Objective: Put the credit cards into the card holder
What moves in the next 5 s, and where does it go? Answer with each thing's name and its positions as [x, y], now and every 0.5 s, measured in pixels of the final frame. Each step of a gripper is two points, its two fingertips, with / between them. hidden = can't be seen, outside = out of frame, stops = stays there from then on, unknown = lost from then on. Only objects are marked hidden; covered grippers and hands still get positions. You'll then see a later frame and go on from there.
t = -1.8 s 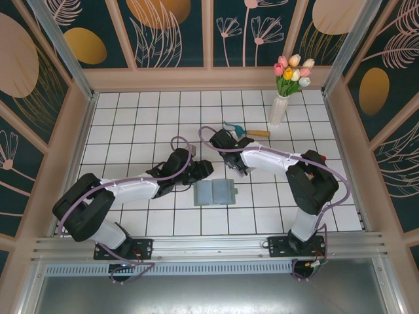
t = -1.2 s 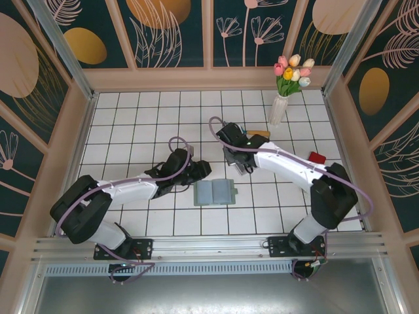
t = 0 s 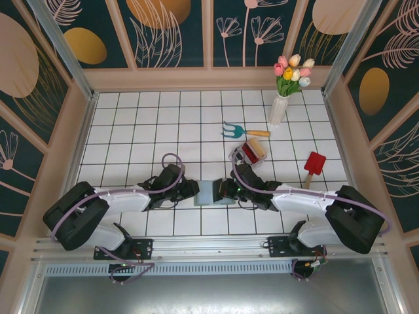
black credit card: [218, 190] [211, 191] [207, 190] [204, 190] [203, 189] [202, 188] [202, 188] [203, 188] [201, 188] [200, 188] hidden
robot's left gripper: [192, 191]/[198, 188] [195, 191]/[196, 190] [194, 190]/[196, 189] [193, 189]/[194, 188] [193, 186]/[194, 186] [192, 186]/[192, 186] [192, 185]/[192, 185] [192, 186]/[192, 186] [191, 185]/[192, 185] [191, 185]/[191, 185] [202, 175]/[203, 175]
robot's right gripper: [222, 188]/[222, 188] [217, 190]/[218, 190] [208, 189]/[209, 189] [220, 176]/[230, 179] [231, 189]/[238, 190] [246, 189]/[250, 190] [229, 186]/[237, 187] [238, 186]/[242, 186] [231, 183]/[243, 185] [232, 186]/[236, 185] [230, 187]/[231, 187]

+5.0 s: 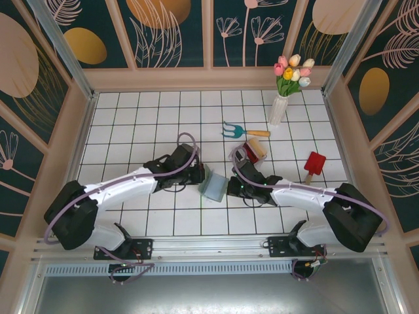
green card holder wallet: [213, 184] [217, 186] [219, 186] [219, 185] [220, 185] stops
robot's left gripper: [203, 175]/[203, 175] [221, 188]/[228, 187] [202, 174]/[212, 172] [206, 188]/[215, 187] [210, 187]/[218, 186] stops
robot's right gripper: [230, 187]/[231, 187] [233, 184]/[233, 185] [236, 183]/[236, 183] [235, 184]/[236, 184] [230, 181]/[232, 182] [221, 176]/[229, 179] [237, 178]/[239, 179] [232, 184]/[233, 184] [228, 184]/[229, 184] [226, 182]/[227, 183] [232, 181]/[236, 182]

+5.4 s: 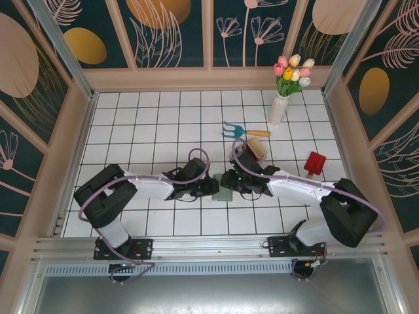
robot's right gripper: [224, 182]/[232, 184] [225, 185]/[232, 186] [232, 185]/[232, 185] [231, 182]/[231, 183] [224, 183]/[224, 183] [223, 184]/[223, 184] [223, 186]/[224, 186] [222, 186]/[222, 187] [222, 188]/[223, 188] [223, 188]/[223, 188] [226, 179]/[233, 181]

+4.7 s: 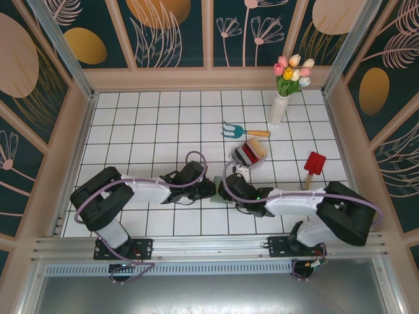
robot's right gripper: [223, 185]/[229, 186] [233, 184]/[235, 185] [234, 190]/[236, 191] [231, 188]/[233, 189] [229, 188]/[231, 188] [228, 187]/[229, 188] [225, 185]/[226, 185] [223, 178]/[227, 179] [223, 185]/[231, 185] [226, 186]/[232, 186] [229, 185]/[229, 185]

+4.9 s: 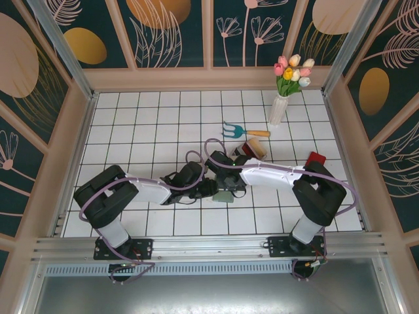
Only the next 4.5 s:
robot's left gripper: [214, 190]/[218, 189] [214, 191]/[218, 190] [214, 191]/[217, 190] [214, 191]/[217, 190] [214, 191]/[217, 190] [213, 191]/[217, 190] [213, 191]/[217, 190] [212, 191]/[216, 190] [165, 156]/[187, 151] [101, 160]/[124, 150]
robot's right gripper: [229, 185]/[229, 185] [222, 183]/[223, 183] [224, 186]/[224, 186] [224, 186]/[224, 186] [223, 184]/[224, 184] [222, 186]/[222, 186] [223, 187]/[223, 187] [229, 168]/[236, 172] [279, 149]/[301, 156] [287, 147]/[307, 152]

